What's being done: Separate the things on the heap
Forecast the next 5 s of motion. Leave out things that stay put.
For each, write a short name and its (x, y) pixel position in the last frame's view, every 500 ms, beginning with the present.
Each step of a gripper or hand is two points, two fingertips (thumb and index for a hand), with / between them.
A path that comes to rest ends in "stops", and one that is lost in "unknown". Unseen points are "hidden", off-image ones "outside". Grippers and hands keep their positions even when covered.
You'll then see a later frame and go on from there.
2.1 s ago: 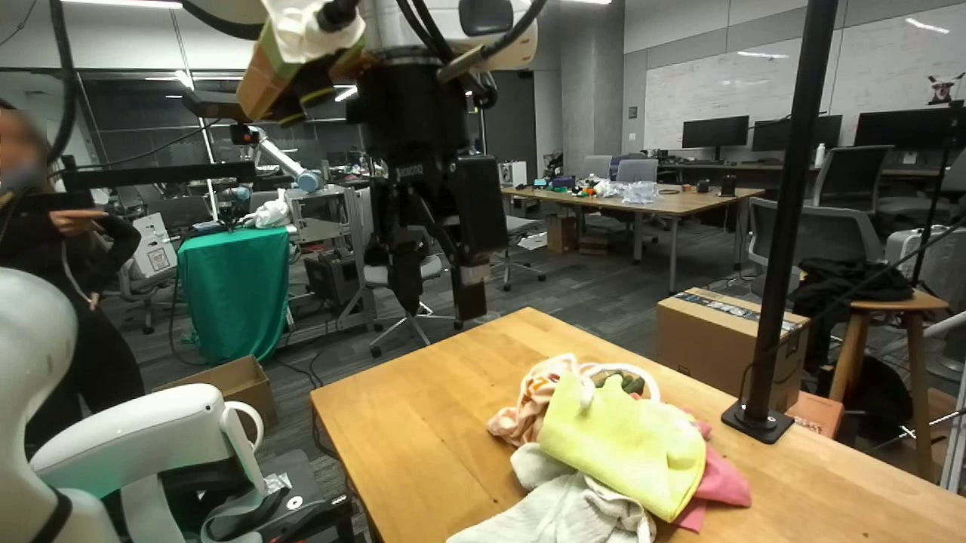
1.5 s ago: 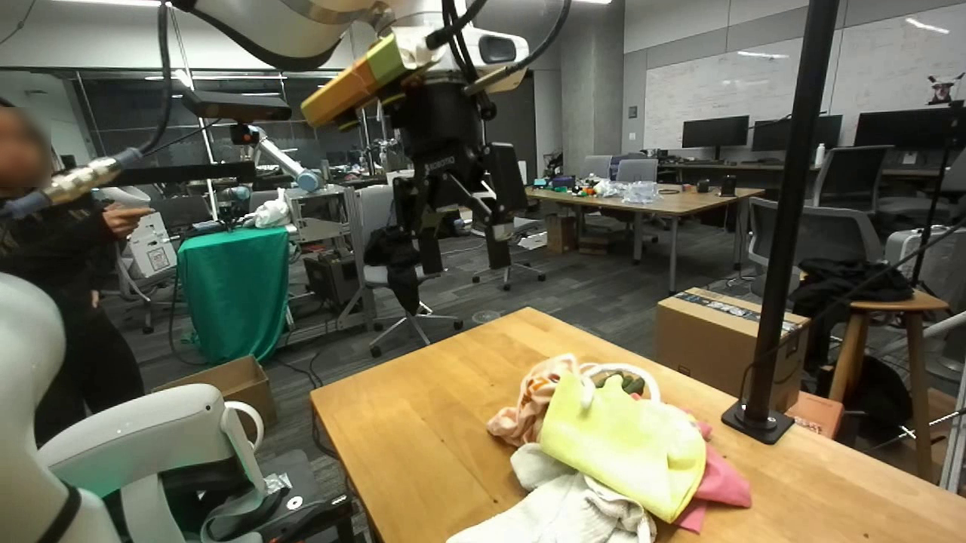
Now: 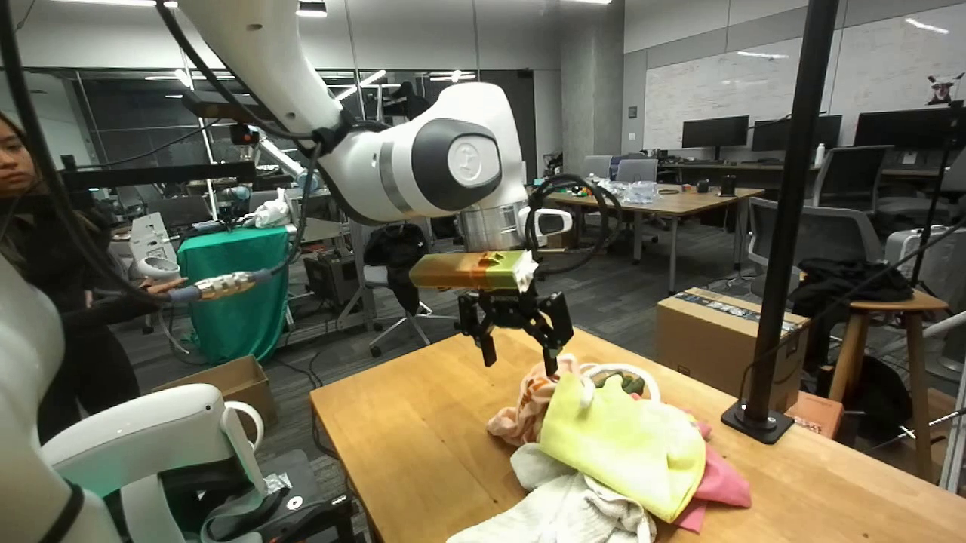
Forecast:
yellow cloth: (623, 443) (623, 443) (624, 444) (625, 445) (628, 445) (635, 439) (659, 390) (694, 340) (737, 324) (793, 312) (861, 341)
operator's hand: (163, 281)/(186, 281) (169, 296)/(190, 299) (162, 296)/(183, 301) (154, 295)/(176, 301) (145, 283)/(165, 290) (131, 258)/(149, 264) (113, 223)/(127, 230) (108, 204)/(126, 211) (117, 211)/(137, 219) (131, 247)/(151, 255) (121, 283)/(141, 292)
gripper: (551, 371)/(494, 364) (557, 392)/(502, 386) (586, 413)/(532, 411) (590, 429)/(562, 427) (585, 436)/(582, 436) (605, 419)/(602, 419) (663, 322)/(660, 323) (706, 227)/(703, 229) (739, 160)/(736, 163) (785, 137)/(782, 140) (904, 192)/(900, 195)

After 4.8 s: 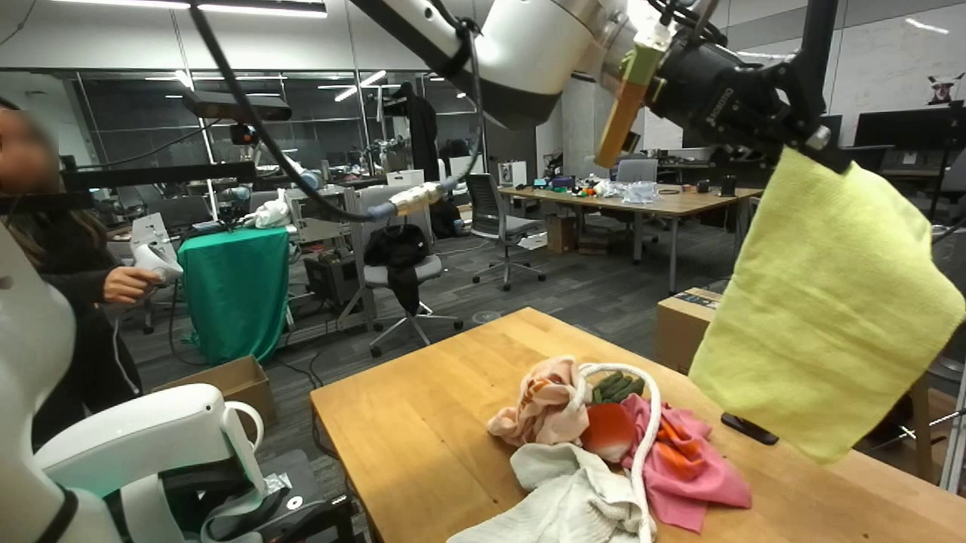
yellow cloth: (827, 305) (908, 394) (945, 471) hidden hidden hidden hidden hidden hidden hidden hidden
operator's hand: (139, 268)/(160, 276) (98, 302)/(115, 312) outside outside (106, 255)/(130, 263) (131, 236)/(159, 243) (166, 239)/(193, 244) (194, 255)/(219, 261) (201, 270)/(222, 274) (208, 275)/(230, 278) (210, 286)/(231, 289)
gripper: (848, 162)/(845, 165) outside outside outside outside/(919, 330) (738, 304)/(669, 334) (584, 317)/(528, 334) (521, 319)/(472, 330) (518, 351)/(479, 354) (506, 383)/(474, 381) (520, 375)/(488, 371)

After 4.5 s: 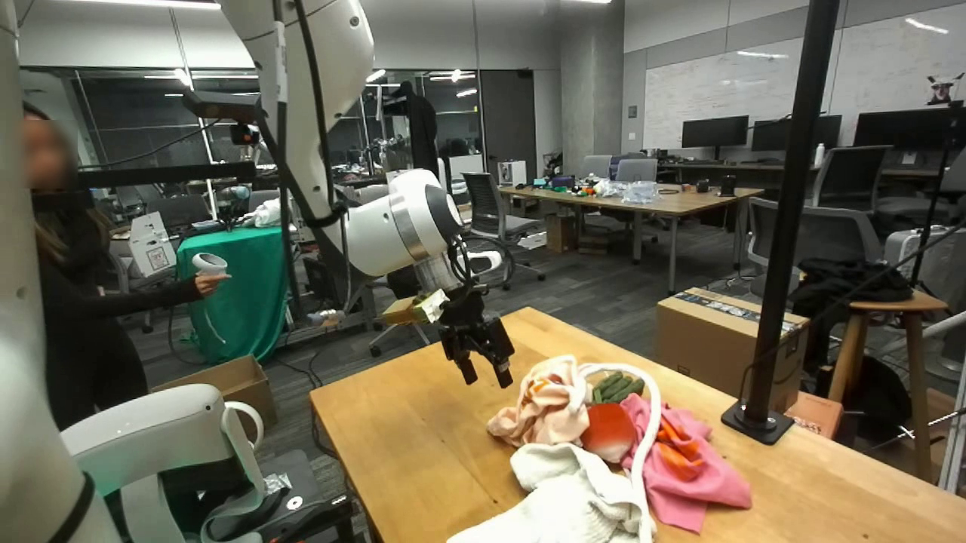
peach cloth: (543, 403) (544, 403) (546, 406) (546, 409) (545, 412) (542, 405) (538, 368) (519, 306) (492, 264) (464, 264) (468, 271)
operator's hand: (208, 275)/(229, 278) (211, 285)/(232, 288) (204, 302)/(225, 305) (198, 300)/(219, 304) (192, 290)/(213, 296) (183, 254)/(205, 262) (183, 215)/(205, 222) (201, 195)/(221, 202) (222, 184)/(240, 191) (246, 193)/(263, 198) (261, 204)/(277, 209)
gripper: (507, 383)/(474, 381) (518, 375)/(486, 371) (552, 389)/(519, 382) (565, 410)/(534, 403) (556, 419)/(543, 416) (550, 414)/(543, 414) (552, 336)/(544, 338) (535, 255)/(527, 259) (495, 222)/(488, 226) (466, 228)/(459, 232) (469, 246)/(462, 249)

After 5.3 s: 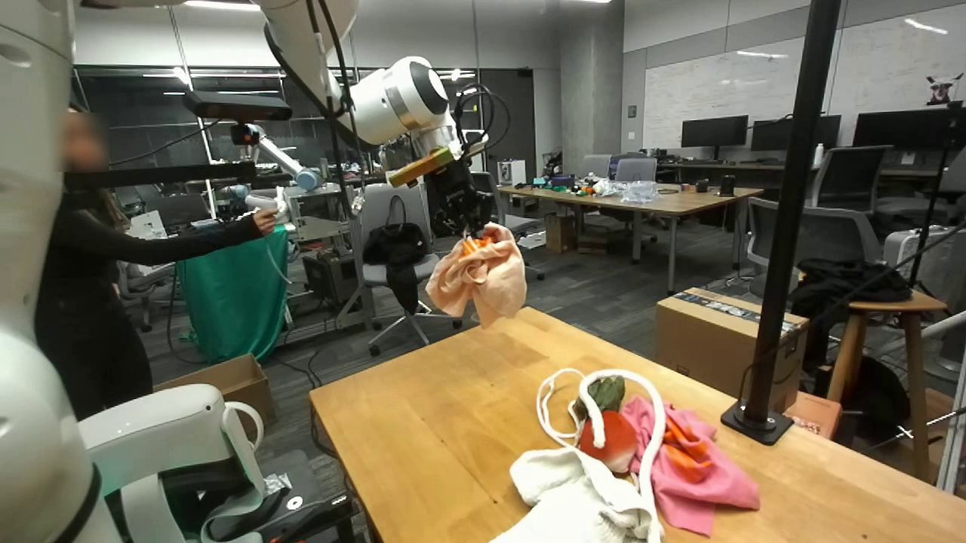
peach cloth: (478, 273) (487, 294) (495, 315) (503, 335) stops
operator's hand: (266, 210)/(281, 214) (253, 217)/(269, 221) (240, 225)/(257, 229) (226, 234)/(245, 237) (210, 262)/(233, 265) (219, 282)/(241, 286) (226, 296)/(249, 301) (230, 302)/(254, 307) (230, 305)/(254, 310) (225, 303)/(248, 308) (220, 296)/(243, 302)
gripper: (483, 249)/(478, 251) (500, 252)/(496, 252) (505, 242)/(492, 242) (525, 252)/(499, 255) (574, 289)/(544, 291) (609, 316)/(576, 316) (610, 346)/(577, 342) (601, 368)/(568, 362) (607, 375)/(572, 371) (615, 383)/(593, 380) (609, 380)/(604, 380)

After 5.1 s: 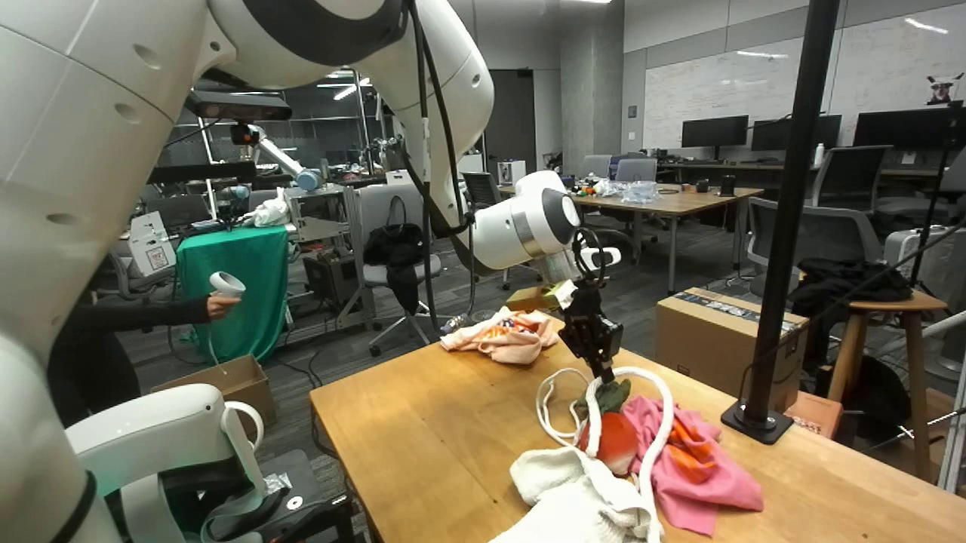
thick white rope: (634, 440) (648, 425) (697, 400) (803, 401) (897, 440) hidden hidden hidden hidden hidden hidden
operator's hand: (219, 294)/(241, 300) (178, 260)/(200, 268) (125, 252)/(148, 261) (74, 264)/(97, 275) outside outside outside outside outside outside (91, 292)/(119, 297)
gripper: (610, 380)/(604, 380) (639, 357)/(633, 357) (692, 312)/(684, 316) (807, 295)/(796, 301) outside/(949, 354) outside outside outside outside outside (828, 494)/(751, 501)

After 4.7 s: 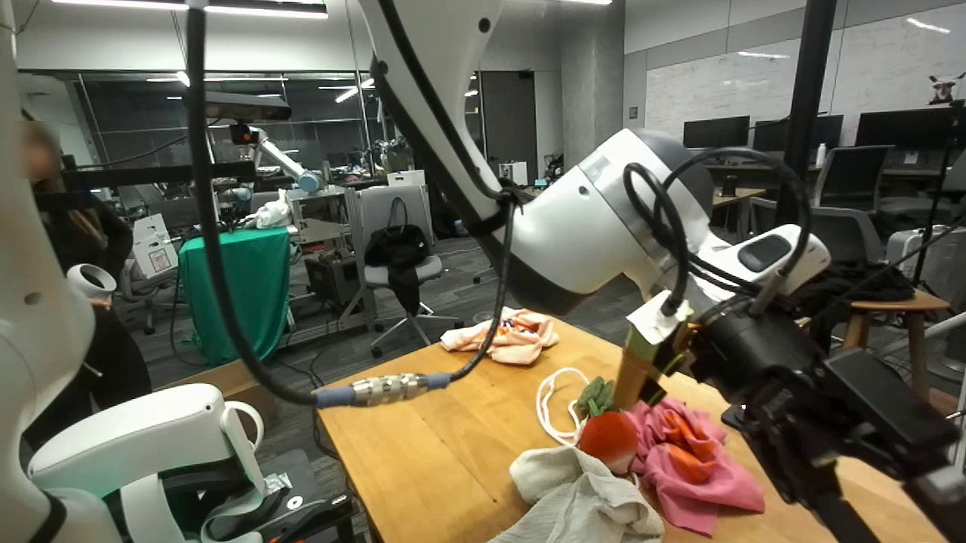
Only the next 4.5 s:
off-white towel: (574, 507) (574, 507) (574, 507) (574, 507) (574, 507) (573, 507) (571, 509) (534, 474) (485, 425) (435, 376)
operator's hand: (91, 294)/(112, 302) (92, 292)/(127, 296) (115, 321)/(145, 326) (111, 335)/(140, 336) (107, 348)/(136, 347) (100, 350)/(128, 347) (98, 322)/(125, 322) (115, 297)/(140, 298) (138, 273)/(162, 274) (162, 249)/(184, 250)
gripper: outside (747, 468)/(679, 470) (671, 448)/(608, 436) (643, 518)/(579, 493) outside/(546, 524) outside/(537, 524) outside/(549, 541) (554, 507)/(543, 501) (500, 405)/(490, 403) (433, 371)/(425, 368)

